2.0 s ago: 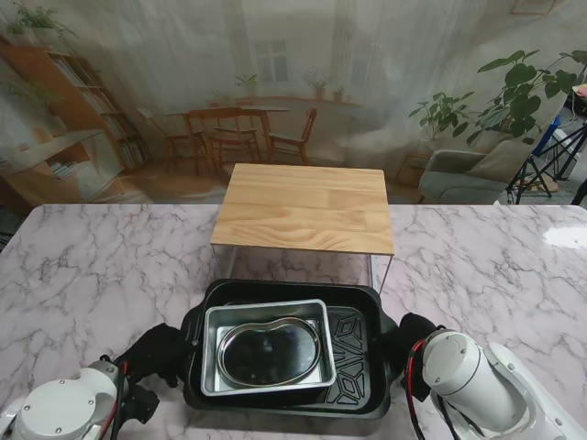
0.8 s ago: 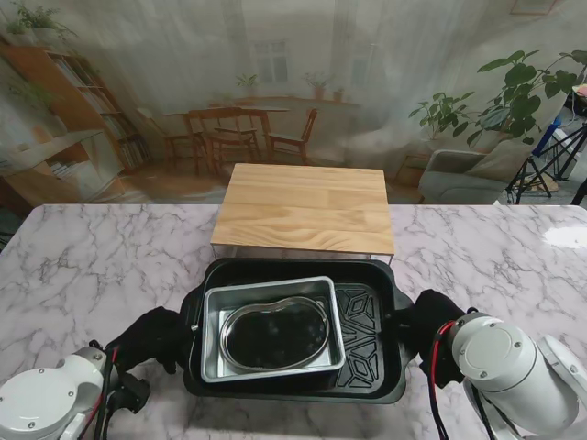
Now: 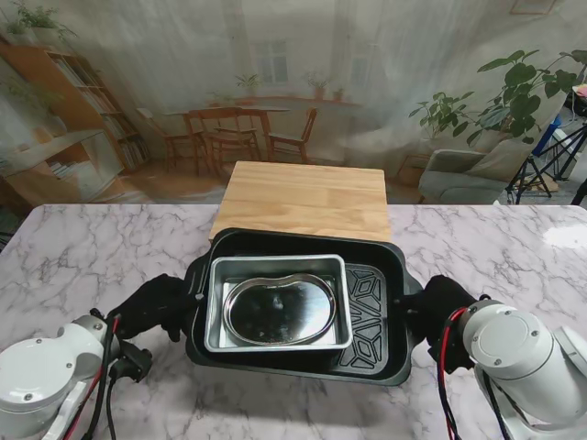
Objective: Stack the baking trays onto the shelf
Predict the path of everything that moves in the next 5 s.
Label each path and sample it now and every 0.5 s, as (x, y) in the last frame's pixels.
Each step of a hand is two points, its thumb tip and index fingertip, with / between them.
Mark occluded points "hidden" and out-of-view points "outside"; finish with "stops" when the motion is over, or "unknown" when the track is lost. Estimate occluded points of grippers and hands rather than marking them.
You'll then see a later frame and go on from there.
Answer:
black grill tray: (302, 306) (303, 301) (305, 289) (307, 287) (309, 286) (311, 263) (309, 238) (305, 218) (306, 215) (304, 208) (304, 204)
rectangular steel pan: (278, 303) (280, 299) (284, 289) (288, 294) (292, 300) (294, 277) (290, 253) (283, 235) (286, 230) (285, 220) (285, 212)
kidney-shaped steel dish: (280, 310) (281, 307) (283, 299) (288, 303) (294, 308) (296, 286) (294, 264) (291, 246) (293, 242) (292, 231) (291, 225)
left black-gloved robot hand: (201, 297)/(194, 290) (200, 294)/(193, 285) (202, 283)/(193, 273) (205, 281)/(194, 270) (207, 281)/(196, 268) (210, 257)/(198, 243) (210, 239)/(199, 228) (210, 231)/(202, 226) (216, 224)/(206, 219) (219, 206)/(209, 200) (222, 194)/(211, 188)
right black-gloved robot hand: (396, 302)/(415, 295) (399, 296)/(418, 290) (402, 286)/(421, 280) (405, 284)/(423, 278) (408, 282)/(426, 276) (411, 262)/(430, 256) (406, 231)/(425, 224) (395, 197)/(415, 191) (394, 196)/(413, 191) (392, 196)/(410, 191) (390, 197)/(408, 191)

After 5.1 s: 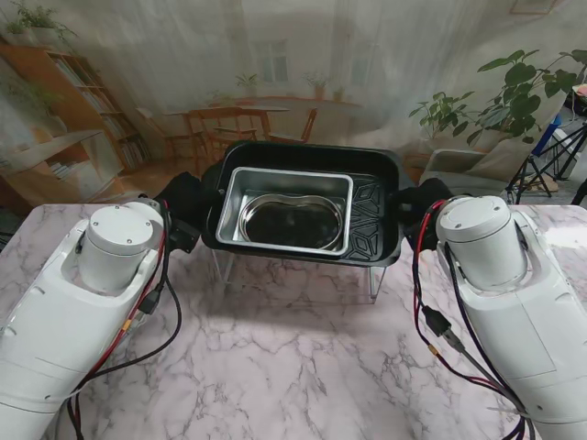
rectangular steel pan: (285, 211) (288, 206) (289, 203) (290, 199) stops
kidney-shaped steel dish: (291, 224) (294, 219) (294, 215) stops
left black-gloved robot hand: (223, 192)/(212, 186) (228, 188)/(216, 182) (230, 182)/(218, 178) (233, 177)/(221, 174) (236, 173)/(223, 172) (239, 174)/(224, 172) (240, 172)/(225, 172) (240, 169)/(225, 170) (240, 166)/(225, 166) (241, 162)/(224, 160) (241, 156)/(222, 152)
right black-gloved robot hand: (390, 197)/(408, 192) (391, 192)/(408, 188) (390, 190)/(406, 187) (386, 183)/(405, 184) (384, 177)/(403, 181) (380, 175)/(401, 181) (379, 174)/(400, 181) (377, 171)/(399, 180) (377, 170)/(398, 179) (380, 166)/(400, 171) (384, 161)/(401, 162)

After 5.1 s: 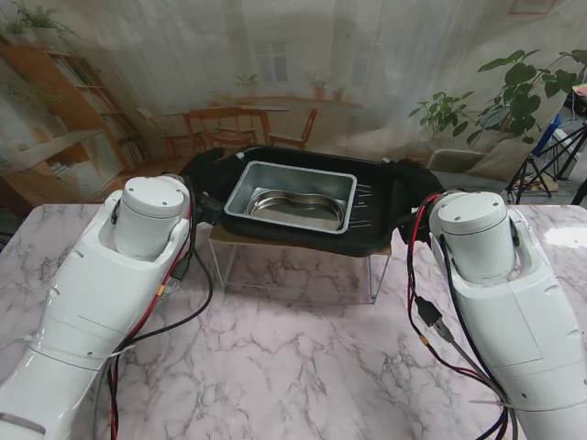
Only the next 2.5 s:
left black-gloved robot hand: (240, 155)/(222, 150) (221, 148)/(204, 142) (187, 137)/(190, 129) (191, 171)/(195, 162) (196, 207)/(201, 196) (198, 227)/(205, 215)
right black-gloved robot hand: (384, 160)/(401, 161) (397, 157)/(409, 155) (404, 159)/(402, 149) (398, 189)/(395, 175) (391, 219)/(389, 201) (388, 236)/(385, 216)

